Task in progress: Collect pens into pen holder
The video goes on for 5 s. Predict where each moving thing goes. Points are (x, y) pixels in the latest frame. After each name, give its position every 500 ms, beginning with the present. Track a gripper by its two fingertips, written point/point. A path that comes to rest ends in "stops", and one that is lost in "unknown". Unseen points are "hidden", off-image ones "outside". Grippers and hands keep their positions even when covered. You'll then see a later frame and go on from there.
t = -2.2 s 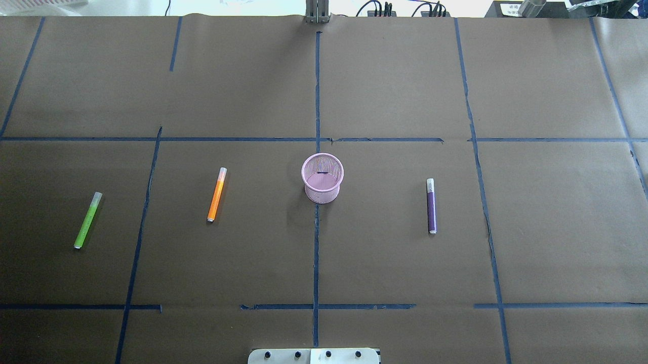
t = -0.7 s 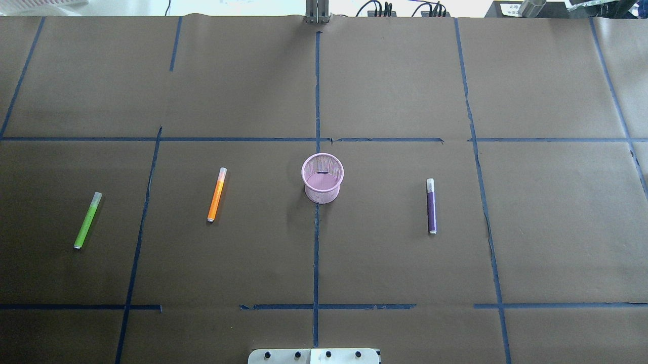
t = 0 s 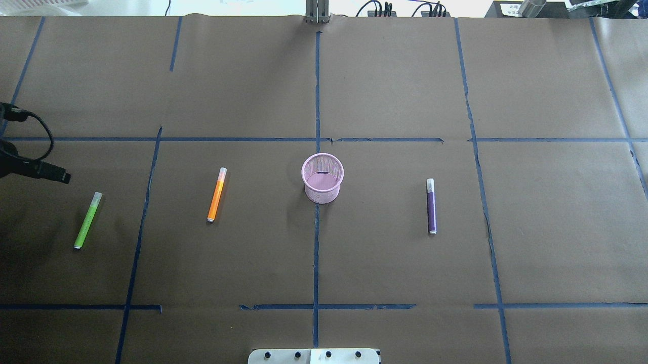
green pen: (88, 220) (88, 220) (88, 220) (86, 219) (88, 214) (102, 203) (204, 163) (290, 145) (328, 134) (337, 132) (333, 146)
robot's left gripper: (50, 182)/(84, 188) (71, 198)/(103, 204) (78, 206)/(108, 212) (89, 206)/(99, 208) (92, 200)/(98, 202) (134, 174)/(139, 176) (205, 135)/(210, 137) (292, 128)/(298, 131) (339, 116)/(346, 119) (339, 118)/(345, 121) (334, 134)/(342, 138)

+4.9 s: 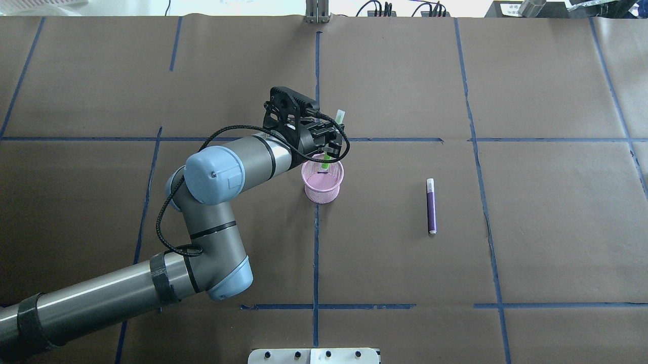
green pen: (333, 140) (330, 159) (324, 170) stops
robot's left gripper: (335, 130)/(342, 134) (330, 136)/(344, 144) (323, 130)/(350, 146) (301, 131)/(336, 151) (260, 135)/(294, 153) (204, 137)/(240, 151) (194, 136)/(230, 149) stops

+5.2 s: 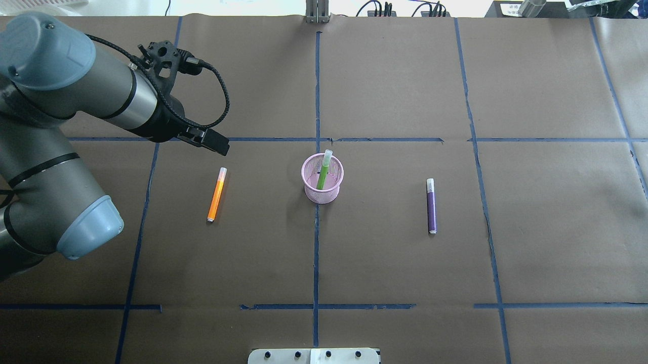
yellow pen: hidden (643, 138) (592, 110) (514, 69) (419, 95) (360, 122) (331, 143) (325, 152) (319, 167) (314, 178) (314, 178)
robot's left gripper: (189, 137)/(226, 150) (157, 144)/(194, 161) (135, 138)/(171, 157) (134, 137)/(171, 157) (135, 138)/(172, 157) (136, 140)/(174, 157) (138, 141)/(177, 157) (138, 141)/(177, 157) (139, 141)/(178, 157) (156, 154)/(194, 171) (195, 161)/(229, 175)
robot's right gripper: outside (638, 143)/(643, 141) (596, 93)/(600, 89) (501, 63)/(506, 60) (392, 90)/(399, 88) (341, 122)/(348, 122) (325, 137)/(333, 136) (321, 146)/(329, 145) (307, 149)/(332, 148) (318, 144)/(359, 143) (368, 117)/(410, 117)

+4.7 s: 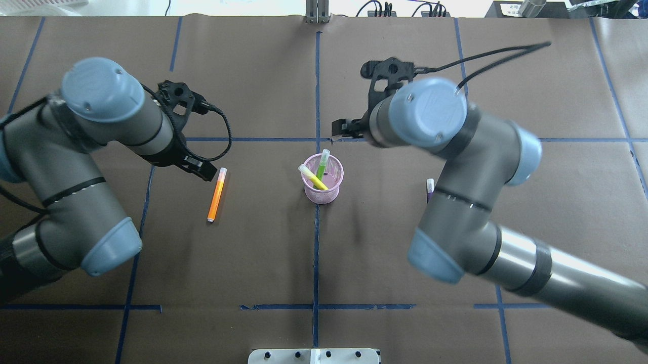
orange pen: (217, 195) (217, 195) (217, 195) (217, 195) (217, 195) (217, 193) (231, 184) (257, 170) (285, 155) (305, 149) (310, 156)
robot's left gripper: (171, 158)/(207, 175) (204, 163)/(235, 175) (213, 168)/(233, 174) (211, 175)/(230, 180) (213, 181)/(229, 185) (218, 182)/(225, 184) (235, 170)/(241, 171) (266, 130)/(274, 131) (288, 114)/(296, 112) (296, 138)/(303, 135) (299, 144)/(306, 141)
robot's right gripper: (339, 135)/(379, 135) (386, 109)/(428, 108) (417, 105)/(459, 102) (422, 106)/(463, 103) (423, 106)/(464, 103) (423, 106)/(464, 103) (423, 106)/(464, 102) (426, 108)/(468, 104) stops

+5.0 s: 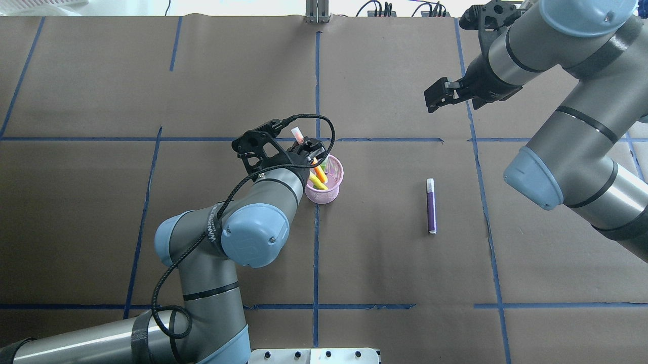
orange pen: (311, 156) (315, 158) (320, 176) stops
robot's left gripper: (300, 144)/(306, 141) (304, 143)/(313, 140) (296, 146)/(326, 136) (275, 158)/(320, 155) (234, 158)/(277, 164) (218, 153)/(260, 160) stops
robot's right gripper: (428, 109)/(469, 106) (429, 110)/(470, 106) (430, 110)/(471, 107) (426, 115)/(467, 112) (404, 142)/(445, 147) (404, 171)/(441, 174) (411, 182)/(441, 184) (417, 185)/(445, 187) (420, 188)/(445, 190) (418, 194)/(441, 195) (420, 195)/(436, 196)

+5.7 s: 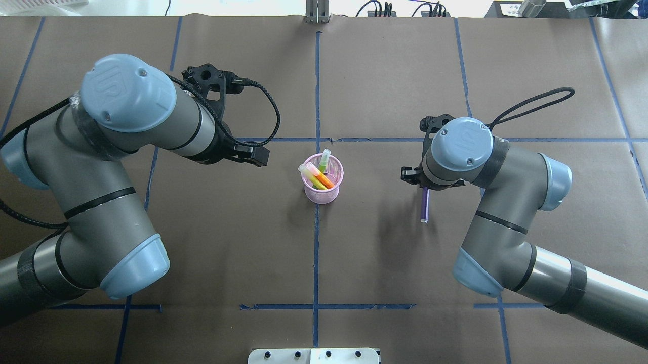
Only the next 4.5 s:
purple pen: (425, 195) (408, 156) (383, 141) (354, 136) (341, 150) (335, 163) stops
robot's left gripper: (212, 155)/(254, 164) (189, 159)/(231, 169) (178, 156)/(221, 168) (178, 157)/(221, 169) (178, 158)/(220, 169) (178, 158)/(220, 169) (178, 158)/(220, 169) (175, 155)/(217, 167) (129, 131)/(170, 144) (17, 110)/(60, 122)
robot's right gripper: (419, 179)/(426, 179) (409, 148)/(416, 149) (388, 127)/(395, 130) (359, 124)/(366, 128) (347, 135)/(354, 138) (342, 150)/(349, 153) (329, 146)/(361, 159) (346, 134)/(385, 146) (403, 125)/(444, 126) (505, 115)/(543, 108)

